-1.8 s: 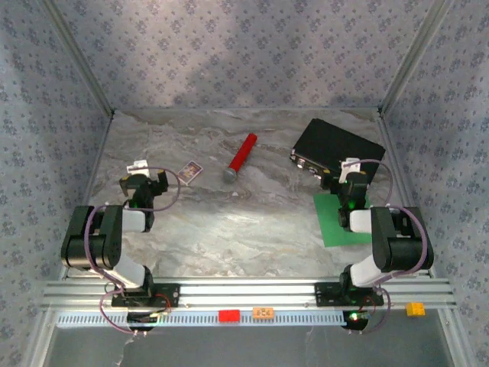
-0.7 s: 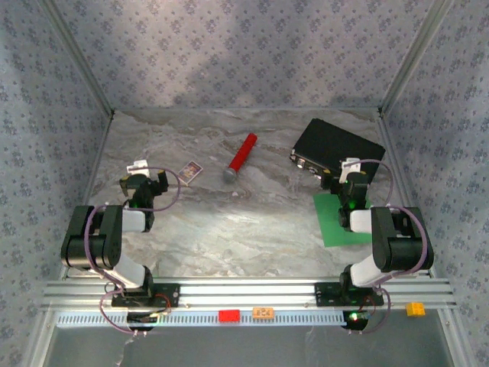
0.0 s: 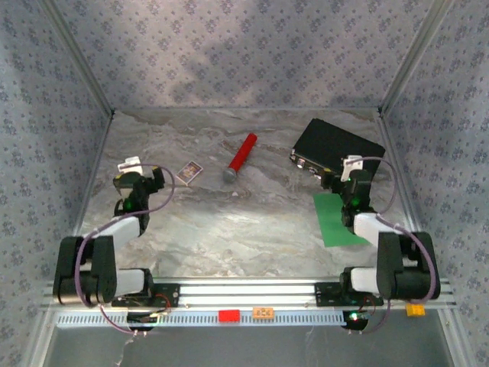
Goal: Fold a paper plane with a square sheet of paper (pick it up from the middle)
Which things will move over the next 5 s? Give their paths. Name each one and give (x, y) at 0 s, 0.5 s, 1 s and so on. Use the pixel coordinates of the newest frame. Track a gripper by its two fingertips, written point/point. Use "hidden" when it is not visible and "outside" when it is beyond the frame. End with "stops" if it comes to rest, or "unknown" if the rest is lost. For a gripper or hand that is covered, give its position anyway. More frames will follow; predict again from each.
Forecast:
green paper sheet: (347, 219) (347, 219) (346, 219) (343, 219) (312, 225) (311, 226) (290, 226) (269, 226) (253, 226) (247, 226) (242, 226)
robot's left gripper: (126, 175)/(153, 168) (138, 178)/(159, 163) (180, 196)/(199, 185) (185, 201)/(205, 193) (181, 202)/(202, 194) (186, 203)/(208, 195) (189, 202)/(210, 194) (188, 204)/(209, 196) (194, 206)/(216, 200) (202, 209)/(225, 206) (225, 215)/(248, 217)
robot's right gripper: (329, 170)/(356, 171) (333, 173)/(356, 185) (324, 198)/(342, 212) (321, 205)/(336, 221) (293, 209)/(305, 226) (308, 206)/(323, 219) (284, 204)/(297, 217) (260, 206)/(270, 221) (262, 205)/(276, 218) (253, 203)/(264, 218) (279, 192)/(297, 208)

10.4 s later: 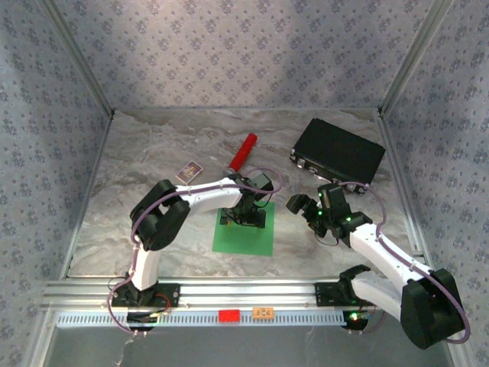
green paper sheet: (244, 227) (244, 227) (244, 227) (246, 225) (257, 214) (263, 214) (261, 219) (256, 220) (252, 221) stops
robot's left gripper: (231, 224)/(256, 226) (231, 224)/(256, 226) (231, 224)/(255, 226) (236, 224)/(249, 224) (253, 211)/(260, 208) (258, 212)/(263, 208) (250, 220)/(256, 215) (242, 220)/(254, 214) (236, 218)/(248, 215) (233, 220)/(244, 218) (232, 220)/(244, 218)
robot's right gripper: (290, 206)/(308, 222) (290, 206)/(308, 222) (290, 206)/(308, 222) (291, 206)/(309, 223) (295, 203)/(313, 220) (291, 194)/(308, 208) (284, 198)/(301, 211) (282, 201)/(299, 214) stops

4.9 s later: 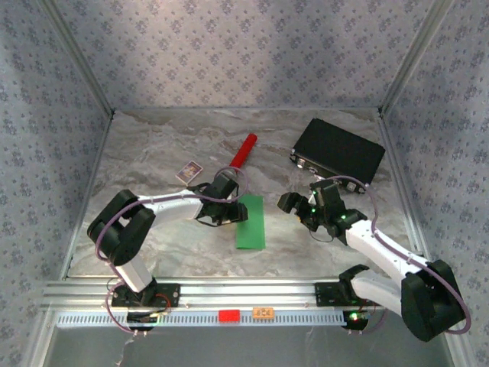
robot's right gripper: (280, 204)/(297, 216) (280, 204)/(297, 217) (280, 204)/(298, 217) (280, 203)/(298, 217) (280, 203)/(298, 217) (279, 204)/(297, 217) (279, 204)/(297, 217) (271, 213)/(279, 218) (275, 210)/(282, 215) (281, 209)/(289, 215) (281, 209)/(289, 215)

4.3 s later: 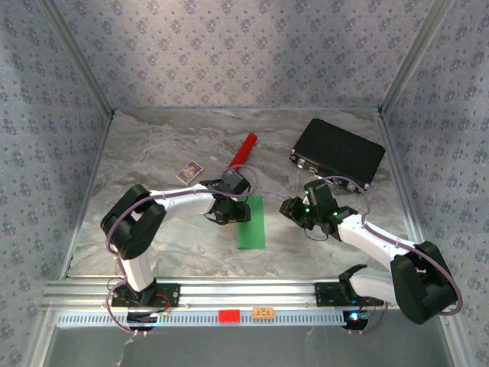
robot's left gripper: (232, 220)/(245, 219) (232, 221)/(245, 219) (232, 221)/(245, 219) (231, 221)/(245, 220) (232, 221)/(245, 220) (232, 221)/(245, 220) (232, 221)/(245, 220) (232, 221)/(245, 220) (231, 221)/(245, 220) (233, 219)/(247, 218) (253, 203)/(254, 203)
robot's right gripper: (281, 209)/(289, 215) (281, 209)/(289, 215) (280, 211)/(288, 216) (280, 211)/(288, 217) (279, 212)/(287, 217) (279, 212)/(287, 217) (272, 215)/(276, 217) (261, 217)/(261, 217) (256, 220)/(256, 221) (258, 221)/(259, 221) (266, 219)/(266, 220)

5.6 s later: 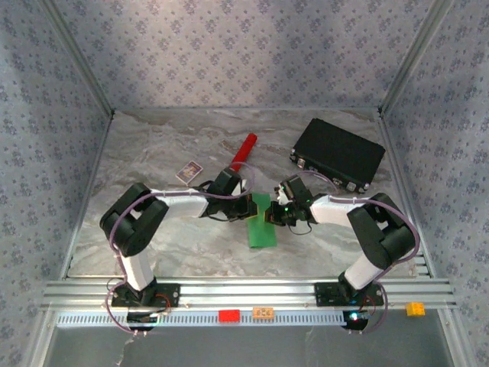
robot's left gripper: (257, 214)/(257, 214) (252, 220)/(252, 220) (250, 208)/(250, 208) (249, 210)/(249, 210) (250, 204)/(250, 204) (249, 202)/(249, 202) (248, 198)/(248, 198) (248, 197)/(248, 197) (251, 187)/(252, 186) (257, 213)/(257, 213) (255, 224)/(255, 224)

